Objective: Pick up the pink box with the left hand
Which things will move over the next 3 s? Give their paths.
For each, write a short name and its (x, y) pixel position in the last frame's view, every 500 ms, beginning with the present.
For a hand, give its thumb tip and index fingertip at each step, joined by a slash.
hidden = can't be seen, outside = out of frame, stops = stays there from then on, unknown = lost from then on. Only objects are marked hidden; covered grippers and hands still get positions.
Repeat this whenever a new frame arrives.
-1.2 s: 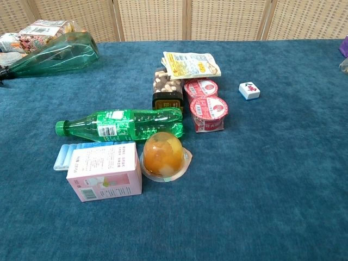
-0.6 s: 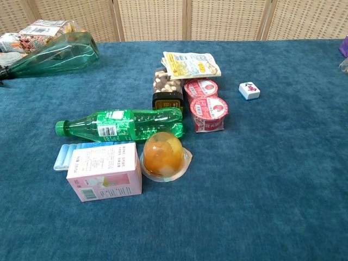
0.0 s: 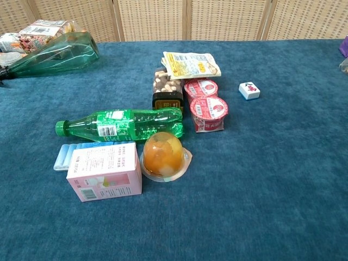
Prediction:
pink box: (106, 172) (106, 172) (106, 172) (106, 172) (103, 173) (90, 143) (78, 94)
left robot hand: outside (0, 136)/(36, 73) (16, 183)/(72, 111) (45, 200)/(93, 127) (68, 199)/(103, 143) (70, 161)/(90, 119) (54, 114)/(71, 67)

